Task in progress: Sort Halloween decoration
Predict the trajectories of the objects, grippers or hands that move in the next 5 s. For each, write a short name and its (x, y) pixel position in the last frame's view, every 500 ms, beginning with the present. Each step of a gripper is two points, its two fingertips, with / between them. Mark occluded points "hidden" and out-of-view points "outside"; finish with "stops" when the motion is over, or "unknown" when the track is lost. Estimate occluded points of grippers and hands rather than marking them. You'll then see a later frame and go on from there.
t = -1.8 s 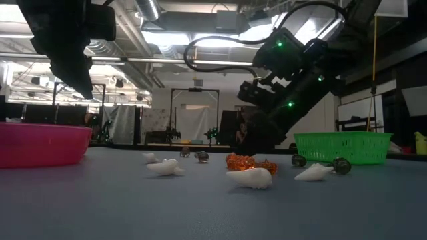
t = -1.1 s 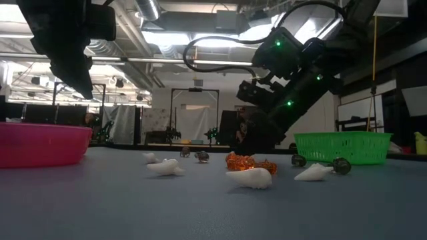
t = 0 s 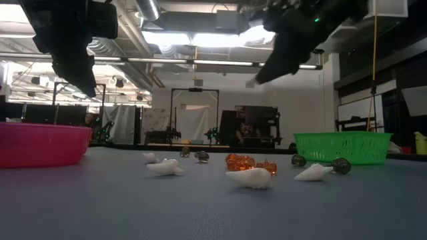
white ghost figurine: (254, 81) (312, 87) hidden hidden hidden hidden hidden hidden hidden hidden hidden
robot's left gripper: (94, 98)/(92, 88) (95, 97)/(93, 87) (101, 93)/(100, 82) (120, 83)/(118, 72) (138, 77)/(139, 67) (181, 65)/(184, 55) (198, 92)/(202, 87) (192, 131)/(197, 129) (192, 144)/(195, 143) (191, 145)/(195, 144) (188, 149)/(191, 148)
robot's right gripper: (258, 80)/(258, 82) (314, 89)/(313, 90) (339, 109)/(337, 107) (347, 113)/(343, 111) (348, 114)/(342, 110) (337, 111)/(332, 108) stops

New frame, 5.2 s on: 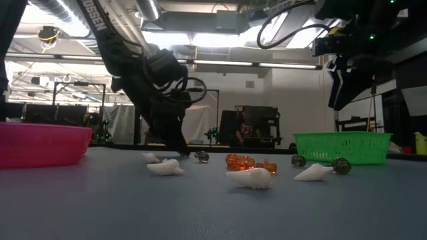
robot's left gripper: (186, 156)/(189, 156) (186, 158)/(189, 158) (187, 159)/(188, 159) (187, 157)/(188, 157) (189, 146)/(190, 146) (183, 118)/(184, 117) (134, 108)/(135, 106) (69, 118)/(70, 117) (70, 118)/(71, 118) (70, 118)/(72, 118) (92, 117)/(96, 115)

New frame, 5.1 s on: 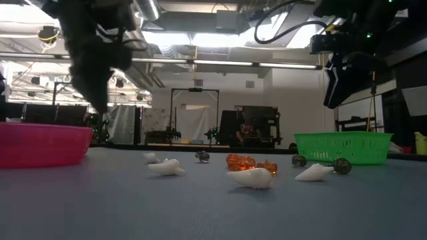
robot's left gripper: (105, 115)/(110, 111) (169, 77)/(173, 67) (202, 58)/(201, 44) (217, 85)/(211, 77) (188, 129)/(188, 123) (157, 151)/(160, 149) (155, 151)/(161, 149) (154, 157)/(159, 156) (151, 166)/(156, 167) stops

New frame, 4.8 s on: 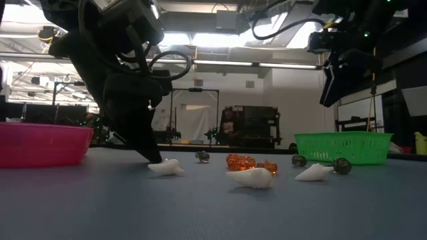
white ghost figurine: hidden (157, 158) (159, 157) (160, 157) (161, 157) (162, 157) (162, 157) (163, 157) (165, 157) (179, 155) (239, 160)
dark translucent ornament: (202, 157) (202, 157) (202, 157) (202, 157) (202, 157) (202, 157) (202, 157) (202, 157) (202, 157) (203, 157) (223, 156)
robot's left gripper: (151, 167)/(154, 168) (152, 167)/(155, 168) (154, 166)/(156, 167) (155, 166)/(156, 166) (157, 165)/(158, 165) (157, 164)/(161, 165) (166, 159)/(169, 161) stops

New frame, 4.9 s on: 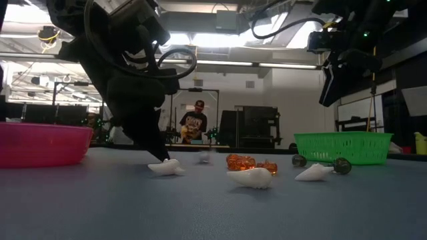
white ghost figurine: (207, 154) (325, 178) (327, 178) (327, 178) (327, 178) (327, 178) (327, 178) (328, 177) (330, 176) (331, 177) (333, 177)
white ghost figurine: (250, 178) (239, 197) stops
dark translucent ornament: (204, 157) (274, 154) (292, 155) stops
robot's left gripper: (167, 161)/(167, 162) (167, 161)/(167, 161) (171, 158)/(172, 158) (176, 155)/(179, 154) stops
robot's right gripper: (324, 106)/(321, 104) (324, 106)/(321, 104) (319, 100)/(315, 102) (301, 78)/(296, 86) (314, 48)/(295, 67) (345, 120)/(314, 129) (341, 172)/(309, 169) (327, 169)/(297, 165) (326, 182)/(296, 175) (323, 181)/(294, 175) (320, 180)/(296, 175)

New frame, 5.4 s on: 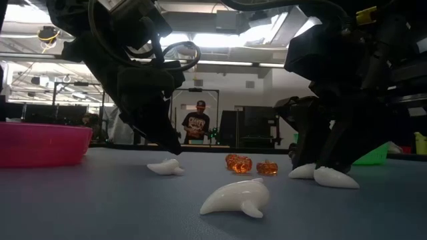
white ghost figurine: (307, 171) (304, 172) (309, 171) (309, 171) (309, 171) (309, 171) (309, 171) (308, 171) (304, 163) (298, 148) (294, 138)
robot's right gripper: (316, 179)/(298, 175) (306, 169)/(289, 166) (318, 178)/(300, 174) (318, 178)/(300, 174) (318, 178)/(300, 174) (318, 178)/(300, 175) (319, 178)/(302, 175) (314, 177)/(301, 174) (309, 169)/(297, 167) (303, 152)/(292, 150) (296, 135)/(288, 131)

